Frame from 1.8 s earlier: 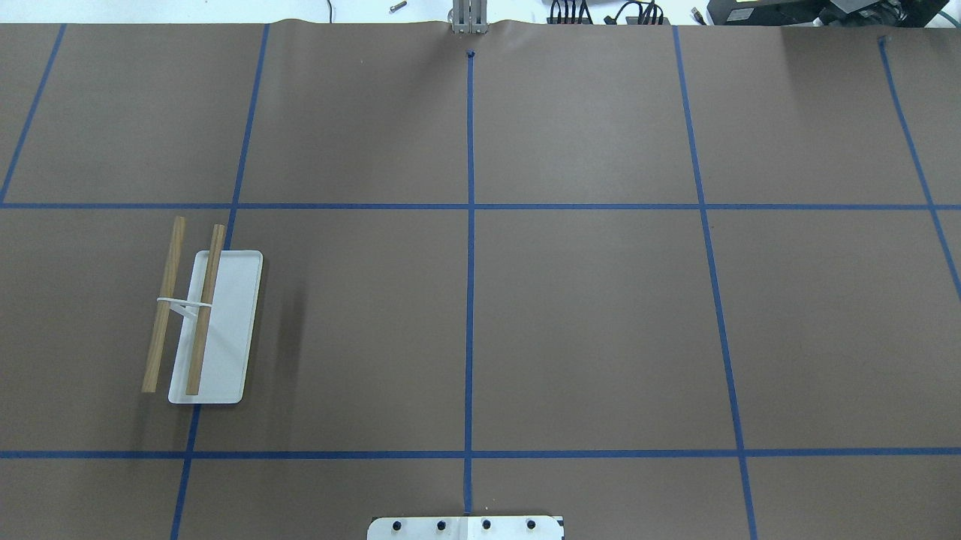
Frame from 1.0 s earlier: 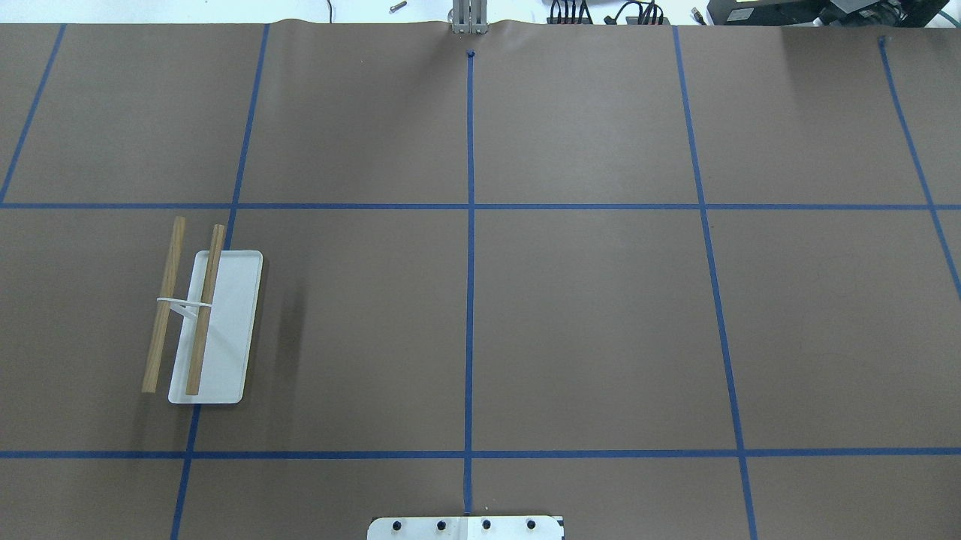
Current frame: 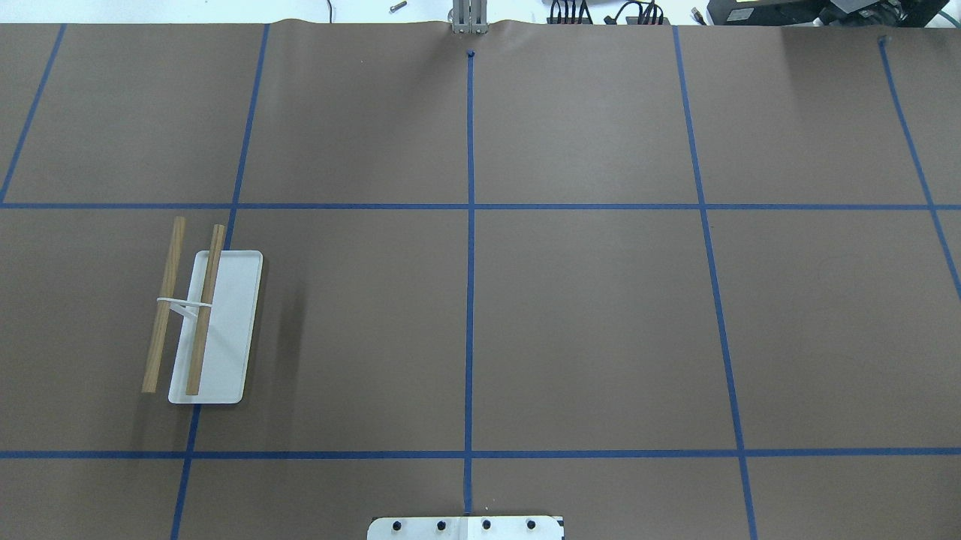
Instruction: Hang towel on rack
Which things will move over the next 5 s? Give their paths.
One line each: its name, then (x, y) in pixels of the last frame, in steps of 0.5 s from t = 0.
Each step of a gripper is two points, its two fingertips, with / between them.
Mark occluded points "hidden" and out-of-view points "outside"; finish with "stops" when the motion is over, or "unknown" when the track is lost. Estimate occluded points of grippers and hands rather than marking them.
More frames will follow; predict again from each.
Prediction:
blue towel: hidden hidden hidden hidden (896, 256) (769, 244) (642, 233) (533, 227) (500, 245) (453, 258) (440, 257)
robot's left gripper: outside outside outside outside outside outside (57, 87)/(106, 94) (224, 131)/(268, 93) (328, 157)/(367, 105) (373, 181)/(406, 140) (389, 194)/(420, 159)
robot's right gripper: outside outside outside outside (953, 156)/(954, 156) (735, 137)/(737, 137) (588, 159)/(590, 159) (547, 155)/(548, 155) (506, 169)/(507, 169) (458, 189)/(460, 189) (439, 191)/(441, 191)

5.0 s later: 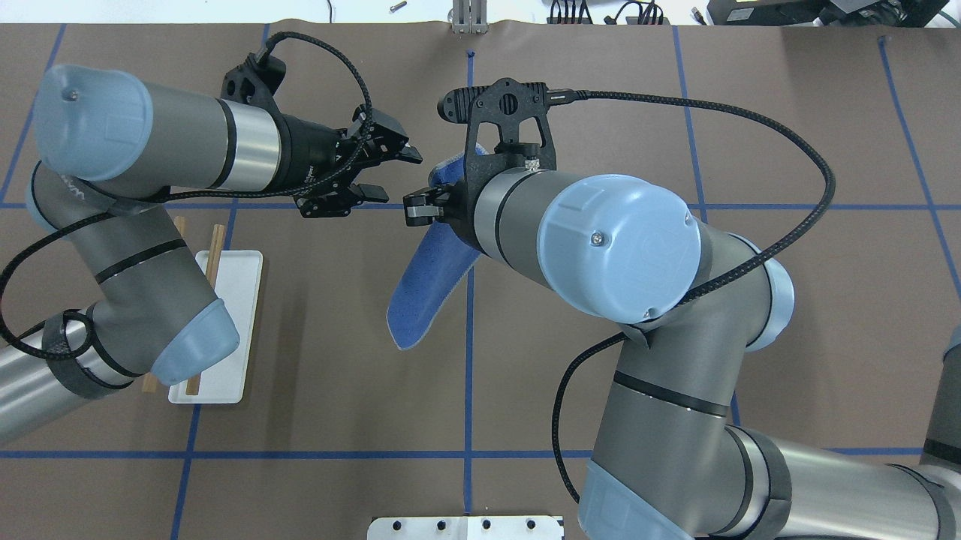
blue towel: (440, 256) (435, 264) (429, 272) (423, 278) (416, 282) (419, 287) (421, 309) (423, 323) stops
robot's left gripper: (389, 192)/(419, 158) (394, 207)/(427, 171) (403, 220)/(434, 189) (408, 230)/(437, 201) (414, 233)/(437, 210) (414, 232)/(437, 210) (388, 200)/(420, 164) (393, 188)/(425, 151) (402, 205)/(431, 174) (410, 217)/(437, 192) (410, 239)/(439, 218)
robot's right gripper: (440, 191)/(441, 191) (430, 201)/(431, 201) (423, 212)/(424, 211) (414, 208)/(416, 208) (412, 212)/(413, 211) (414, 219)/(415, 219) (414, 244)/(415, 243) (411, 265)/(412, 264) stops

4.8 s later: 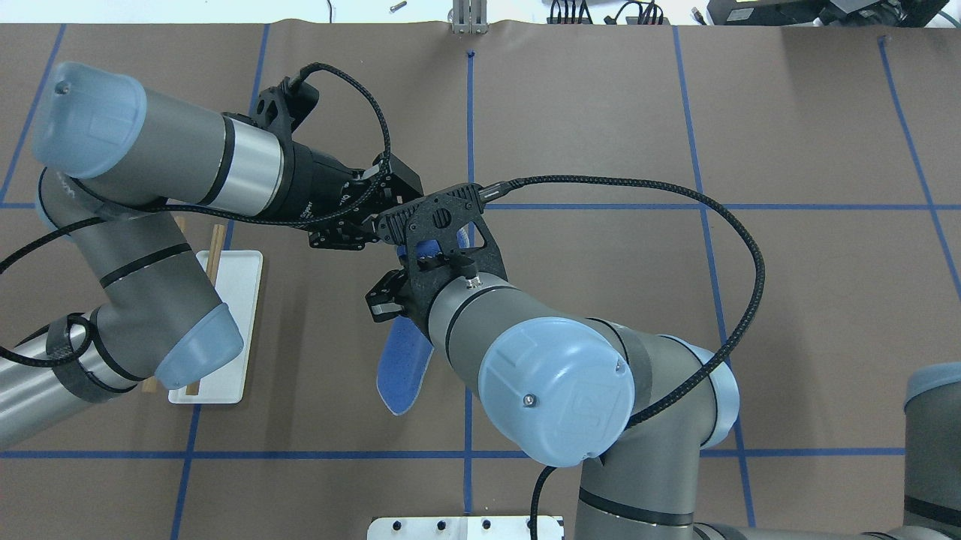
blue towel: (420, 322) (420, 322) (420, 322) (414, 305) (408, 270) (371, 267) (322, 275) (269, 274) (212, 264) (171, 259) (189, 266)
robot's left gripper: (409, 234)/(437, 212) (414, 240)/(438, 223) (425, 231)/(425, 231) (424, 231)/(424, 231) (409, 208)/(410, 208) (365, 185)/(366, 185) (312, 197)/(312, 197) (192, 221)/(192, 221) (92, 219)/(92, 219) (52, 218)/(64, 221) (12, 198)/(56, 208)
robot's right gripper: (406, 261)/(407, 260) (405, 261)/(406, 260) (405, 261)/(406, 260) (395, 261)/(409, 255) (399, 260)/(459, 238) (534, 199)/(597, 186) (684, 160)/(744, 146) (838, 169)/(894, 145) (921, 177)/outside (931, 179)/outside (959, 190)/outside

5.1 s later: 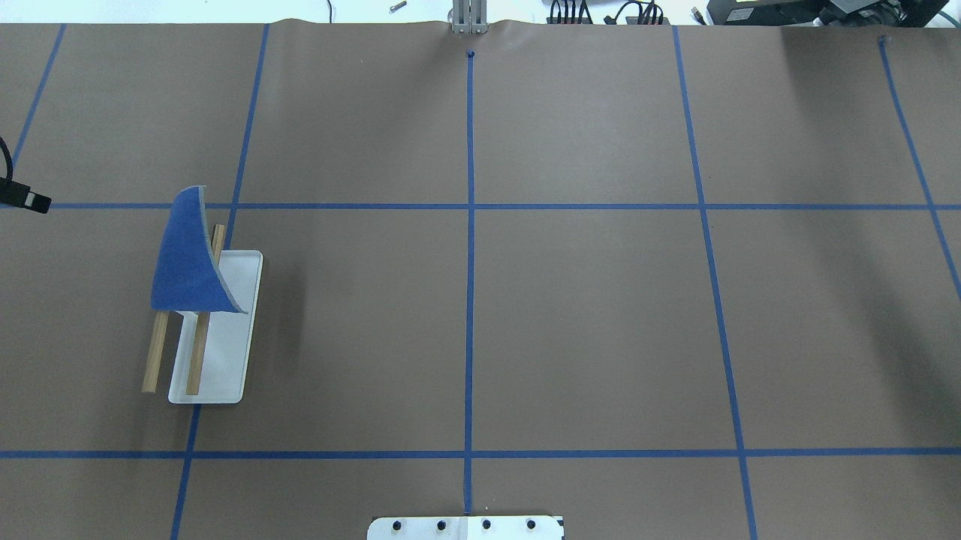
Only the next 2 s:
robot's left gripper: outside/(47, 207) outside outside outside outside

